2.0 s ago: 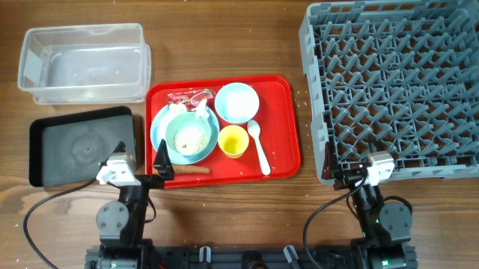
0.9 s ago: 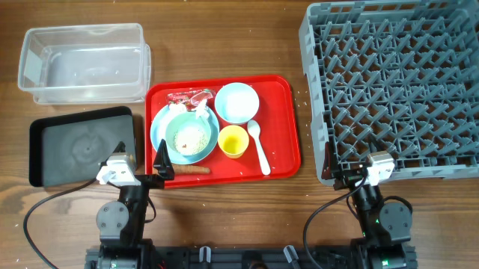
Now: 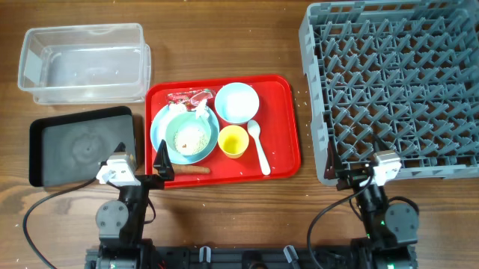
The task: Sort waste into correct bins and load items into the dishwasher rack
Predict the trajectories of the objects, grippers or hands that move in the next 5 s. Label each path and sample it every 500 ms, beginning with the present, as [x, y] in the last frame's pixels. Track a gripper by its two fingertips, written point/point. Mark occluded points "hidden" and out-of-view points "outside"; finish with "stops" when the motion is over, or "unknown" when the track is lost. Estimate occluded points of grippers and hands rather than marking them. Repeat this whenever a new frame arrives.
yellow cup: [234, 141] [234, 141] [234, 141] [234, 141] [234, 140] [242, 123] [262, 102] [275, 104] [278, 104] [281, 97] [278, 93]
robot's left gripper: [124, 143]/[162, 141] [121, 133]/[160, 127] [141, 126]/[177, 118] [197, 129]/[218, 128] [223, 139]/[225, 139] [225, 119]/[225, 119] [249, 107]/[249, 106] [265, 109]/[265, 109] [266, 104]/[266, 104] [268, 98]/[268, 98] [262, 104]/[267, 101]
robot's right gripper: [330, 141]/[371, 135] [331, 127]/[373, 122] [325, 121]/[366, 118] [326, 121]/[366, 119] [326, 121]/[366, 120] [340, 112]/[380, 120] [282, 110]/[296, 92] [284, 118]/[285, 100] [284, 117]/[285, 101] [283, 116]/[285, 100] [282, 106]/[286, 96]

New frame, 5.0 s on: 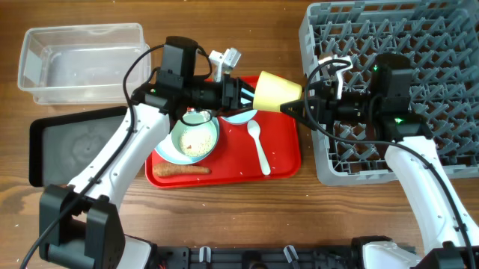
yellow cup: [278, 93] [311, 81] [439, 92] [451, 116] hidden hidden [448, 130] stops
white plastic spoon: [259, 146] [259, 146] [259, 146] [259, 146] [259, 146] [259, 146] [259, 146] [259, 146] [263, 145] [269, 143] [313, 114]
robot's left gripper: [262, 104]/[267, 101] [197, 104]/[210, 98] [182, 110]/[197, 105] [181, 111]/[197, 105] [181, 112]/[197, 105] [180, 112]/[198, 105] [174, 115]/[194, 108] stops
robot's right gripper: [282, 106]/[286, 96] [314, 93]/[332, 93] [435, 102]/[457, 117] [450, 115]/[468, 133] [440, 98]/[466, 127] [344, 84]/[375, 91] [260, 129]/[286, 123] [252, 147]/[273, 143] [264, 146]/[268, 145] [266, 146]/[270, 145] [312, 106]/[315, 106]

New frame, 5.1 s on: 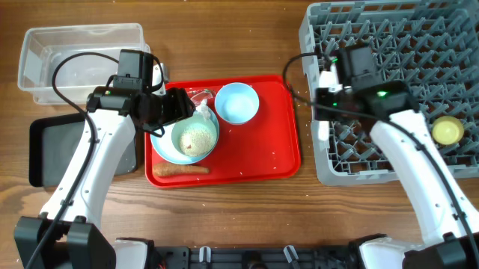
white plastic spoon: [324, 107] [337, 118] [330, 132] hidden hidden hidden [329, 134] [329, 134] [329, 134] [330, 135] [332, 138]
light blue bowl: [237, 103] [237, 103] [237, 103] [237, 103] [237, 103] [256, 89] [327, 58] [440, 18] hidden hidden hidden
robot's left gripper: [173, 115]/[194, 108] [173, 115]/[194, 108] [173, 116]/[195, 108] [167, 117]/[190, 109] [159, 117]/[184, 109] [154, 117]/[181, 109] stops
robot's right gripper: [325, 106]/[329, 106] [334, 117]/[338, 117] [326, 117]/[344, 116] [267, 91]/[290, 86] [249, 100]/[268, 99] [259, 107]/[259, 107] [369, 30]/[369, 30] outside outside outside [477, 56]/outside

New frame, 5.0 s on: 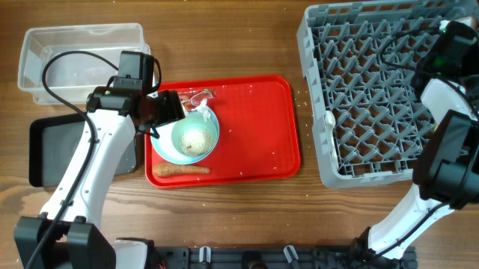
light green bowl: [195, 135] [195, 135] [195, 135] [195, 135] [195, 135] [195, 135] [192, 137] [188, 138] [173, 136] [141, 129] [117, 126]
red wrapper: [191, 97] [191, 97] [191, 97] [191, 97] hidden hidden hidden hidden hidden [195, 107] [196, 109]
white rice: [196, 142] [196, 142] [196, 142] [196, 142] [196, 142] [195, 142] [192, 143] [188, 145] [173, 143] [141, 136] [113, 140]
robot's left gripper: [154, 119]/[180, 110] [154, 118]/[180, 109] [152, 117]/[182, 108] [155, 116]/[187, 105] [194, 126]/[224, 124] [203, 133]/[218, 133] [207, 134]/[213, 134] [207, 136]/[208, 136] [198, 136]/[198, 136] [163, 120]/[163, 120] [111, 108]/[111, 107]
robot's right gripper: [478, 56]/outside [449, 74]/[478, 70] [407, 63]/[446, 60] [324, 99]/[353, 97] [285, 114]/[314, 105] [285, 114]/[314, 105] [285, 114]/[314, 105] [285, 114]/[314, 105] [286, 115]/[316, 106] [288, 115]/[318, 107] [289, 118]/[319, 109]

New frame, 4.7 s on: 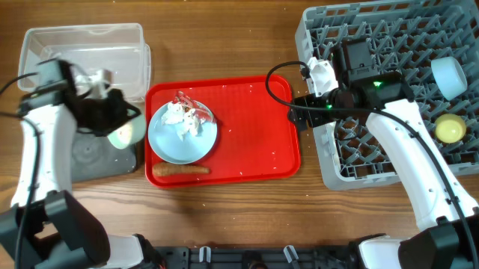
light green bowl: [126, 129] [109, 123] [107, 123] [108, 125] [112, 125] [120, 125] [143, 119] [204, 112] [248, 119] [258, 125] [265, 128]
white rice: [123, 134] [104, 146] [102, 149] [104, 150] [105, 151] [106, 150] [106, 149] [105, 146] stops
robot's left gripper: [139, 112]/[139, 112] [105, 108]/[105, 108] [101, 108]/[101, 108] [106, 114]/[105, 114] [99, 111]/[99, 111] [99, 112]/[99, 112] [139, 108]/[139, 108] [237, 105]/[237, 105] [253, 114]/[263, 118] [147, 116]/[176, 108] [144, 117]/[175, 108]
robot's right gripper: [289, 117]/[319, 108] [290, 119]/[319, 110] [291, 120]/[321, 111] [292, 121]/[322, 112] [293, 123]/[323, 114] [293, 124]/[323, 116] [293, 125]/[323, 117] [293, 125]/[324, 119] [293, 125]/[324, 120] [270, 110]/[299, 108] [278, 129]/[300, 129]

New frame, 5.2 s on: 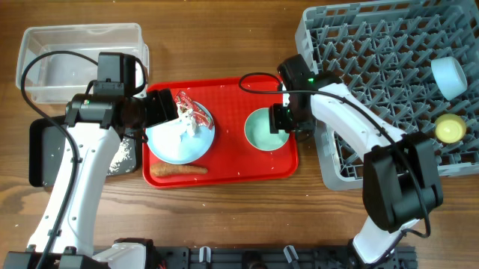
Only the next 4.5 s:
light green bowl: [266, 129] [260, 130] hidden [454, 44] [423, 49] [388, 60] hidden [386, 64] stops
robot's left gripper: [144, 118]/[175, 108] [144, 119]/[175, 109] [144, 119]/[175, 109] [144, 120]/[175, 110] [143, 120]/[176, 109] [143, 120]/[176, 109] [143, 120]/[176, 109] [148, 111]/[179, 101] [166, 114]/[180, 110] [170, 107]/[170, 107]
robot's right gripper: [271, 129]/[292, 129] [280, 133]/[280, 133] outside [453, 50]/[453, 50] [429, 58]/[429, 58] [380, 69]/[406, 64] [327, 73]/[362, 68] [274, 99]/[303, 91] stops

